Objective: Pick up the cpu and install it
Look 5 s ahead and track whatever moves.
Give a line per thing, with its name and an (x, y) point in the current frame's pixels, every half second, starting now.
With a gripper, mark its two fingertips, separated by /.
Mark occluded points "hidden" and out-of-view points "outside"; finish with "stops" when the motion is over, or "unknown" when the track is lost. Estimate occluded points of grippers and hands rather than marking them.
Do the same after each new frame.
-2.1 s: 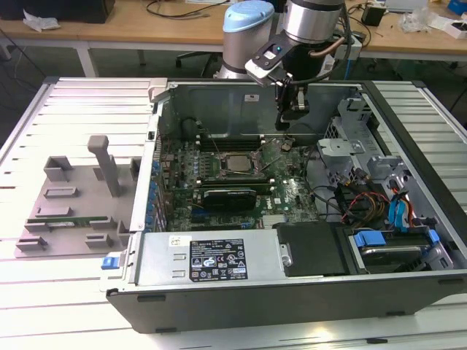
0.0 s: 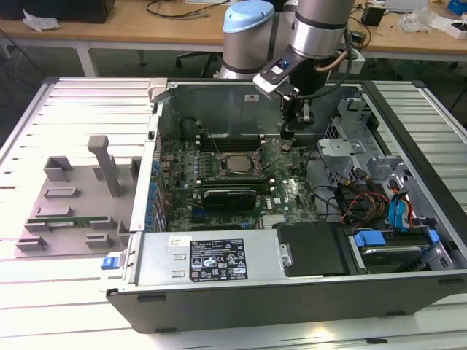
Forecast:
metal CPU socket cover: (269, 154) (269, 154) (269, 154) (268, 153) (266, 153) (264, 152) (263, 152) stops
gripper: (285, 140)/(285, 139) (285, 146)/(285, 146) (284, 151)/(284, 151) (280, 151)/(280, 151) (278, 151)/(278, 151) (275, 151)/(275, 151) (273, 152)/(273, 151) (272, 152)/(272, 151) stops

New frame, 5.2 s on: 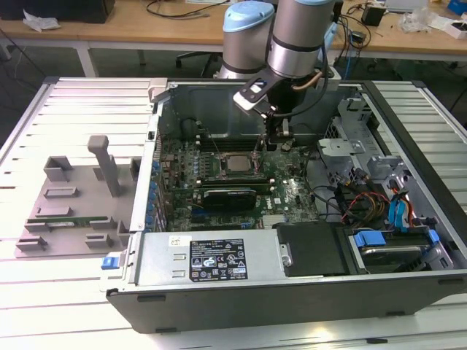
metal CPU socket cover: (260, 152) (258, 152) (257, 152) (256, 152) (253, 154) (247, 158) (241, 162) stops
gripper: (268, 152)/(268, 151) (267, 152)/(267, 151) (265, 152)/(265, 151) (264, 152)/(264, 152) (262, 152)/(262, 152) (260, 152)/(260, 152) (258, 152)/(258, 152) (257, 153)/(257, 153) (255, 153)/(255, 153) (252, 154)/(252, 154) (248, 156)/(248, 156)

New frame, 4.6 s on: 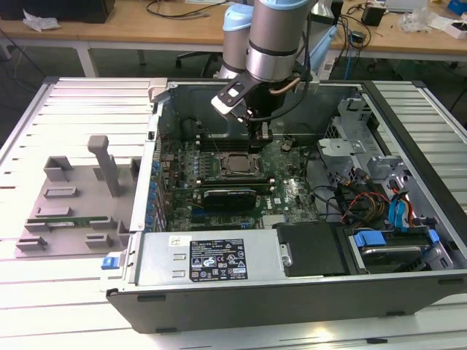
gripper: (251, 155)/(251, 155) (248, 156)/(248, 156) (245, 159)/(244, 158) (236, 162)/(236, 162) (230, 163)/(230, 163) (228, 164)/(228, 164) (231, 165)/(231, 165) (234, 165)/(234, 165) (235, 161)/(235, 161) (235, 155)/(235, 155) (236, 152)/(236, 151)

